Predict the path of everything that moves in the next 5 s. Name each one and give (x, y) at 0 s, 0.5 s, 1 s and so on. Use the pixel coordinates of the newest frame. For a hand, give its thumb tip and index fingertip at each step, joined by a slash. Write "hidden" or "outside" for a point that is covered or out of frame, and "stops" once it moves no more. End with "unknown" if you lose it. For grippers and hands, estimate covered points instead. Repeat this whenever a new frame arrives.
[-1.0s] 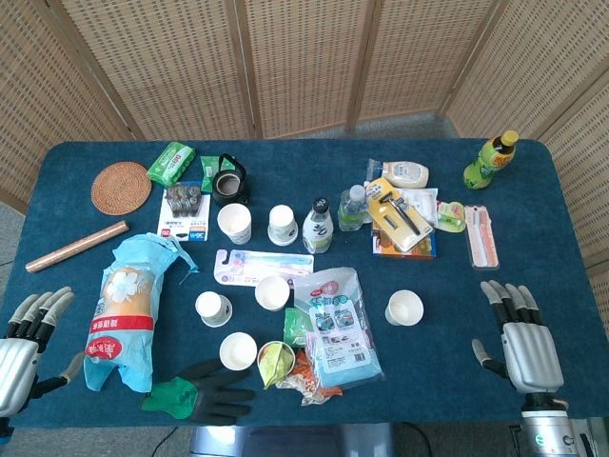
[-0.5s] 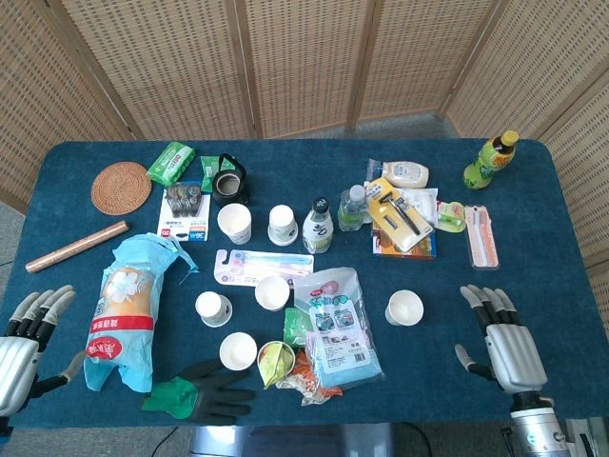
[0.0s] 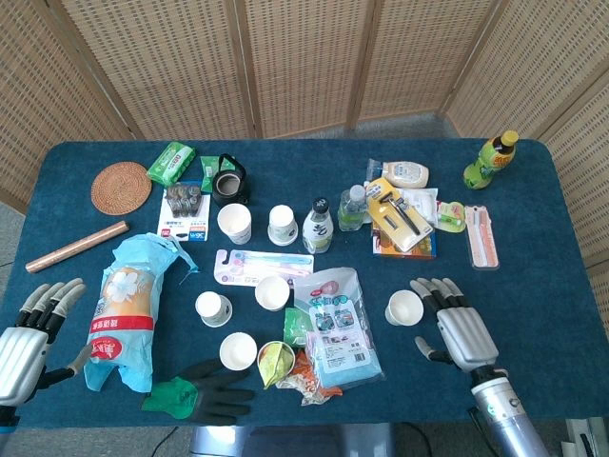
white paper cup: (403, 308) (403, 308) (403, 308) (402, 312) (392, 309) (386, 299) (398, 297) (410, 297) stops
left robot hand: (90, 347)/(84, 287) (87, 344)/(80, 284) (84, 344)/(77, 284) (75, 347)/(66, 287) (77, 345)/(68, 285) (77, 345)/(67, 285) (75, 345)/(65, 285) (77, 346)/(68, 286) (76, 346)/(66, 287) (70, 347)/(59, 288) (68, 348)/(55, 288)
right robot hand: (418, 339)/(412, 282) (404, 332)/(396, 279) (403, 334)/(394, 282) (399, 328)/(390, 288) (389, 324)/(383, 281) (389, 310)/(389, 266) (402, 310)/(406, 264) (430, 312)/(429, 260) (420, 323)/(407, 270) (402, 323)/(383, 274) (404, 318)/(385, 272)

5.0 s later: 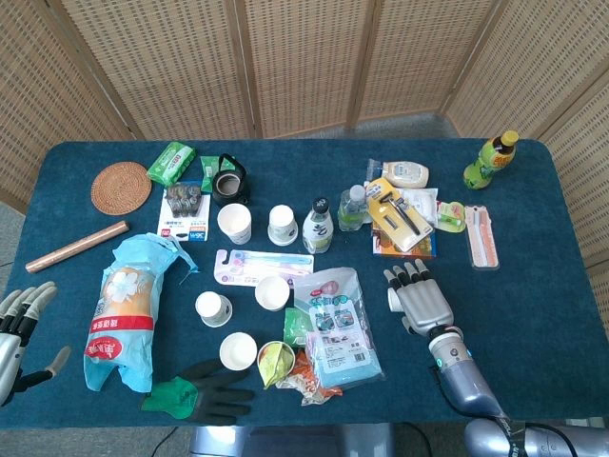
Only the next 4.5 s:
white paper cup: (410, 297) (410, 297) (411, 299) (395, 296) (396, 290) (402, 295) (410, 301) (404, 306) stops
left robot hand: (68, 348)/(55, 288) (66, 348)/(52, 288) (67, 347)/(54, 288) (68, 347)/(56, 288) (69, 347)/(55, 288) (69, 347)/(57, 288) (67, 348)/(55, 288) (67, 350)/(52, 291) (61, 356)/(46, 297) (64, 360)/(50, 301)
right robot hand: (404, 318)/(385, 272) (403, 315)/(386, 276) (402, 311)/(393, 279) (394, 311)/(383, 273) (401, 304)/(387, 264) (411, 310)/(395, 266) (421, 309)/(416, 264) (432, 307)/(430, 259) (461, 296)/(468, 244) (496, 311)/(508, 258)

